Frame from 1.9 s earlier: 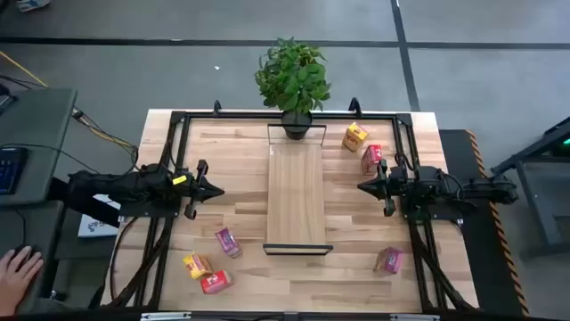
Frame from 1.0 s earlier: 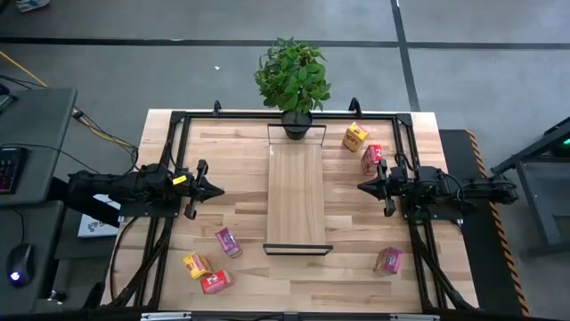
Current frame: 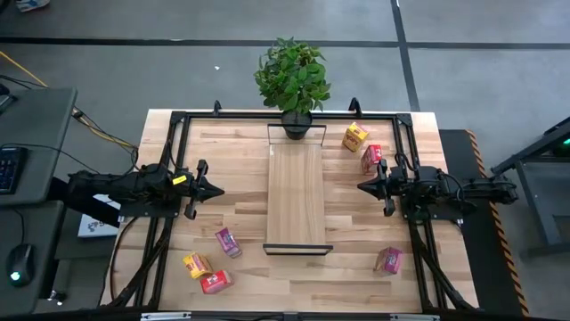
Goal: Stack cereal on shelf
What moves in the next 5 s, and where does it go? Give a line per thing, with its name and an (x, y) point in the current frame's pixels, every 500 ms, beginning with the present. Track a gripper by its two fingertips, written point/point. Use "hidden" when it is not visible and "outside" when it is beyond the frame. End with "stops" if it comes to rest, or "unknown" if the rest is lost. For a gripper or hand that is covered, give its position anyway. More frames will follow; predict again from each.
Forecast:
robot's left gripper: (224, 193)/(224, 193) (224, 193)/(224, 193) (218, 176)/(217, 181) (230, 196)/(221, 214) (228, 243)/(216, 259) (232, 245)/(220, 259) (234, 234)/(222, 248) (234, 231)/(222, 245) (232, 235)/(220, 249) (235, 235)/(224, 247) (233, 238)/(226, 245)

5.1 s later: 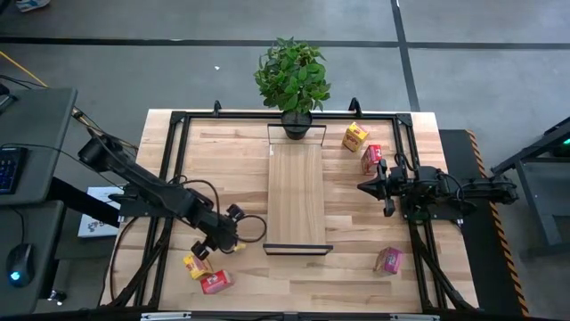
purple cereal box: (229, 239) (258, 179) (278, 150) (279, 154) (278, 155) (277, 152) stops
robot's left gripper: (234, 237)/(228, 244) (258, 170)/(260, 178) (273, 144)/(278, 148) (274, 150)/(279, 154) (275, 151)/(280, 155) (274, 143)/(281, 149) (273, 142)/(282, 149) (277, 141)/(286, 148) (274, 134)/(283, 141) (264, 129)/(272, 138) (242, 136)/(250, 145)

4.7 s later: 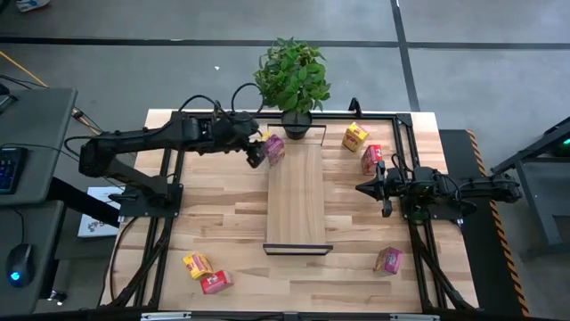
robot's left gripper: (254, 132)/(262, 142) (242, 140)/(251, 149) (244, 143)/(250, 149) (258, 150)/(258, 150) (263, 156)/(263, 156) (268, 158)/(268, 158) (270, 163)/(270, 163) (263, 156)/(263, 156) (267, 157)/(267, 157) (269, 155)/(269, 155) (259, 146)/(259, 146)

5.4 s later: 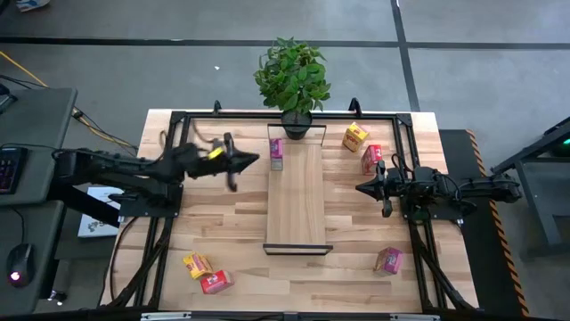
robot's left gripper: (258, 157)/(258, 157) (246, 167)/(246, 167) (245, 160)/(245, 160) (244, 154)/(244, 154) stops
robot's right gripper: (356, 188)/(356, 188) (368, 165)/(368, 165) (356, 175)/(356, 169) (392, 230)/(405, 225) (402, 258)/(418, 254) (385, 261)/(399, 256) stops

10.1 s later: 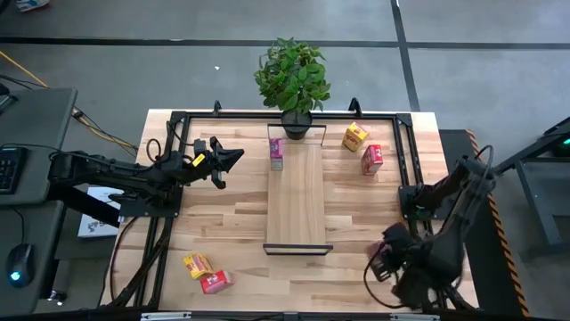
purple cereal box: (383, 254) (336, 191) (313, 162) (305, 159) (305, 159) (306, 160) (308, 162) (307, 162) (307, 162) (305, 162) (302, 160)
robot's right gripper: (382, 252)/(390, 248) (343, 184)/(351, 180) (307, 153)/(313, 148) (302, 154)/(308, 149) (301, 155)/(307, 150) (300, 155)/(307, 150) (294, 154)/(304, 146) (316, 153)/(325, 143) (333, 172)/(334, 171) (318, 169)/(318, 169) (307, 171)/(307, 171)

